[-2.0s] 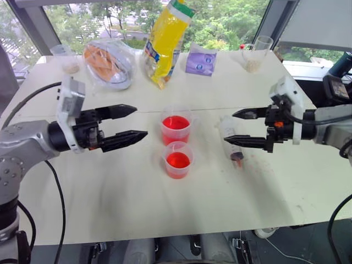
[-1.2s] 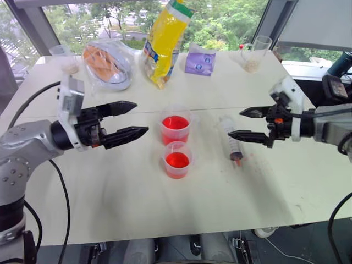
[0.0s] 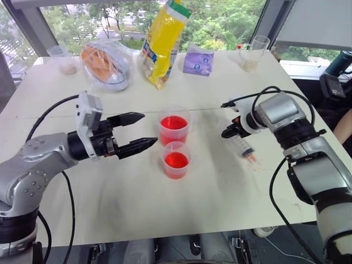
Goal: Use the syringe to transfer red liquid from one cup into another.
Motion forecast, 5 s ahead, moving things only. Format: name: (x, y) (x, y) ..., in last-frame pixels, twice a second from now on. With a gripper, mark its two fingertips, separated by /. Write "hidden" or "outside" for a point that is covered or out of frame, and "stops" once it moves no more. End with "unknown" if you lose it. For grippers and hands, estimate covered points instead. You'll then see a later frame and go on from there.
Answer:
clear plastic syringe: (235, 139) (223, 97) (183, 67) (176, 100) (172, 107) (170, 109) (171, 101) (170, 101) (169, 100) (171, 91) (181, 70)
left gripper: (145, 116)/(158, 139) (135, 94)/(149, 117) (139, 78)/(151, 100) (151, 66)/(165, 87) (161, 67)/(177, 86) (171, 81)/(173, 85) (171, 69)/(173, 74) (166, 61)/(173, 71) (161, 53)/(172, 68) (153, 51)/(168, 73) (135, 44)/(149, 62)
right gripper: (227, 129)/(221, 135) (216, 90)/(210, 92) (181, 56)/(169, 62) (176, 89)/(165, 97) (171, 100)/(160, 108) (169, 101)/(158, 111) (170, 94)/(159, 102) (170, 95)/(159, 104) (169, 96)/(159, 105) (171, 87)/(160, 96) (180, 66)/(167, 75)

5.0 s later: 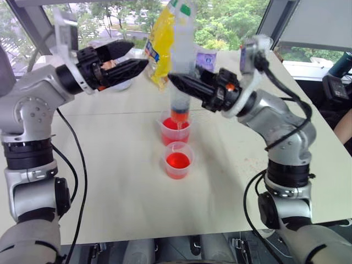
clear plastic syringe: (181, 70) (174, 120) (173, 121) (173, 121) (172, 123) (173, 123) (174, 122) (175, 107) (202, 104) (235, 130) (235, 137)
left gripper: (135, 44)/(149, 62) (148, 53)/(157, 72) (164, 68)/(167, 88) (166, 85)/(170, 98) (166, 91)/(168, 99) (166, 95)/(168, 102) (166, 94)/(169, 110) (153, 93)/(158, 117) (145, 97)/(151, 120) (149, 105)/(156, 129) (151, 109)/(158, 133)
right gripper: (180, 66)/(167, 75) (173, 112)/(162, 124) (173, 114)/(162, 126) (172, 114)/(161, 126) (171, 114)/(160, 127) (171, 113)/(159, 125) (171, 110)/(160, 122) (174, 95)/(163, 105) (198, 93)/(190, 98) (228, 121)/(223, 123) (229, 128)/(224, 130)

